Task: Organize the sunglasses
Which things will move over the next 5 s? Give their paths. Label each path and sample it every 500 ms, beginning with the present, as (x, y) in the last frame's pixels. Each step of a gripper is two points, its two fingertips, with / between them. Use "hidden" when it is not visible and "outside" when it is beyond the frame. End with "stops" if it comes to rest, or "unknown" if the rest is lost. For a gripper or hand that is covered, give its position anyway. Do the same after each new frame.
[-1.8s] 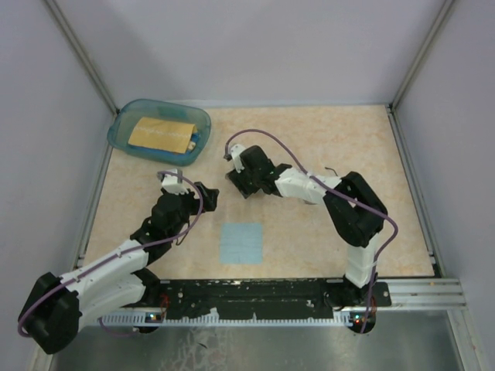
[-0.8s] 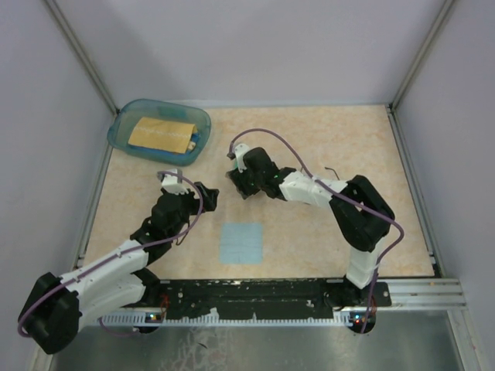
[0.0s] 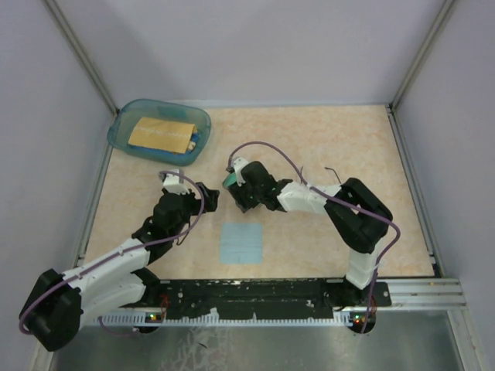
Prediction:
robot's left gripper: (195, 193)/(218, 191) (195, 193)/(218, 191) (195, 193)/(218, 191) (196, 193)/(218, 191) (197, 194)/(219, 192) (200, 187)/(222, 184) (206, 178)/(226, 176) (209, 182)/(228, 182) (208, 197)/(227, 198) (206, 209)/(223, 210) (208, 216)/(221, 217)
robot's right gripper: (237, 204)/(247, 196) (245, 204)/(251, 199) (251, 201)/(256, 197) (255, 205)/(262, 200) (261, 204)/(271, 198) (258, 208)/(275, 201) (258, 210)/(277, 204) (260, 201)/(279, 196) (263, 195)/(282, 190) (255, 207)/(270, 201) (256, 223)/(266, 218)

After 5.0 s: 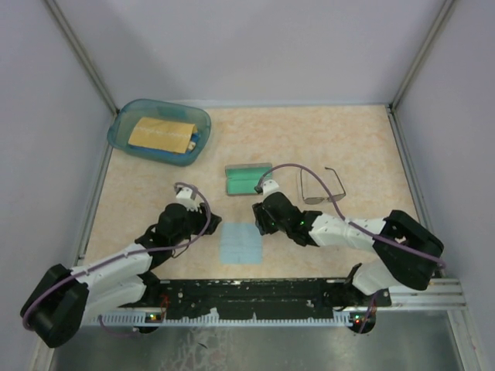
robot's left gripper: (209, 217)/(221, 218) (213, 222)/(225, 224) (212, 220)/(223, 222) (210, 218)/(222, 220) (210, 218)/(222, 220) (210, 219)/(222, 220) (212, 220)/(224, 222) (216, 223)/(225, 224) (220, 222)/(228, 224) stops
robot's right gripper: (256, 223)/(265, 218) (256, 224)/(265, 219) (256, 228)/(264, 223) (252, 226)/(259, 222) stops

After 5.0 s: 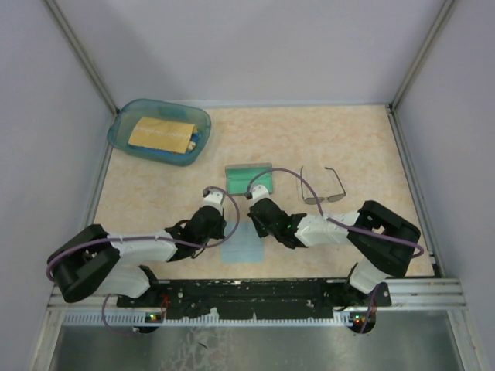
robot's left gripper: (224, 222)/(226, 222) (225, 223)/(225, 223) (225, 221)/(225, 221) (224, 221)/(224, 221) (226, 214)/(226, 214) (226, 211)/(226, 211) (225, 216)/(225, 216) (226, 219)/(226, 219) (226, 222)/(226, 222) (225, 226)/(225, 226) (225, 229)/(225, 229)
robot's right gripper: (256, 223)/(257, 223) (256, 223)/(256, 223) (256, 222)/(256, 222) (257, 218)/(257, 218) (259, 213)/(259, 213) (260, 214)/(260, 214) (259, 217)/(259, 217) (259, 220)/(259, 220) (258, 223)/(258, 223) (258, 227)/(258, 227) (259, 231)/(259, 231)

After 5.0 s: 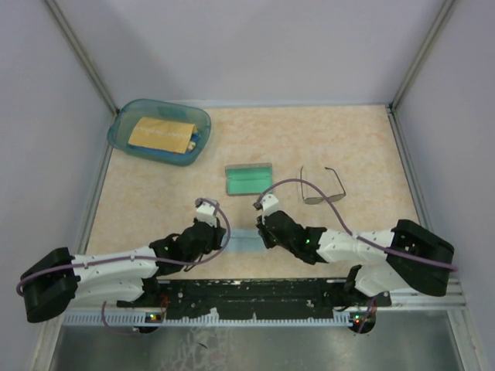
robot's left gripper: (225, 230)/(225, 230) (225, 232)/(225, 232) (224, 233)/(224, 233) (224, 234)/(224, 234) (224, 235)/(224, 235) (224, 235)/(224, 235) (219, 234)/(225, 236) (214, 232)/(224, 234) (213, 228)/(225, 231) (217, 228)/(227, 231) (217, 230)/(227, 233)

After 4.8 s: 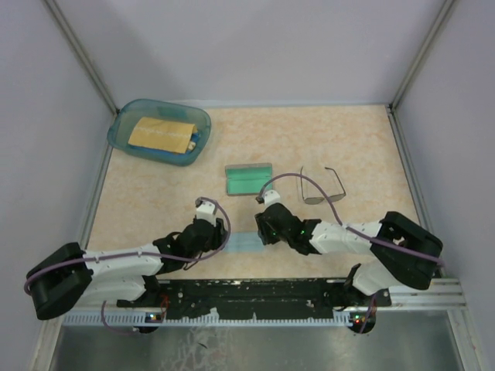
light blue cleaning cloth: (244, 241) (244, 241) (244, 241) (244, 241) (244, 241) (244, 241) (244, 241) (244, 241) (245, 237) (247, 224) (249, 214)
robot's left gripper: (217, 230)/(228, 232) (217, 229)/(227, 232) (216, 228)/(226, 230) (216, 228)/(226, 231) (218, 231)/(227, 233) (221, 232)/(227, 233) (224, 232)/(226, 233) (225, 233)/(225, 233) (226, 229)/(226, 229) (227, 220)/(227, 220) (229, 206)/(229, 206)
robot's right gripper: (259, 233)/(266, 229) (258, 231)/(265, 228) (258, 230)/(261, 229) (260, 231)/(261, 231) (260, 231)/(261, 231) (260, 232)/(260, 231) (260, 232)/(260, 231) (260, 231)/(260, 231) (260, 226)/(260, 226) (262, 213)/(262, 213) (267, 204)/(267, 204)

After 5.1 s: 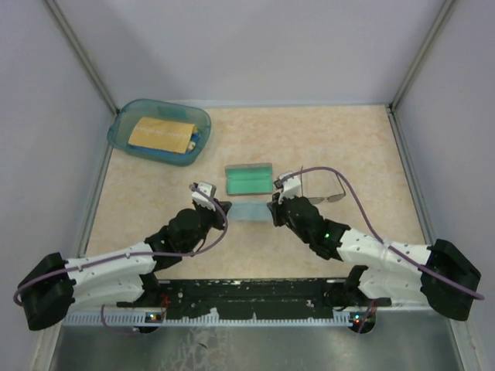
light blue cleaning cloth: (250, 211) (252, 202) (254, 199) (253, 197) (251, 194) (251, 190) stops
robot's left gripper: (230, 202)/(230, 202) (230, 196)/(230, 196) (232, 192)/(232, 192) (231, 191)/(231, 191) (229, 187)/(229, 187) (229, 184)/(229, 184) (229, 182)/(229, 182) (230, 179)/(230, 179) stops
robot's right gripper: (269, 203)/(269, 203) (272, 193)/(272, 193) (273, 191)/(273, 191) (272, 188)/(272, 188) (268, 186)/(268, 186) (267, 183)/(268, 183) (267, 181)/(267, 181) stops

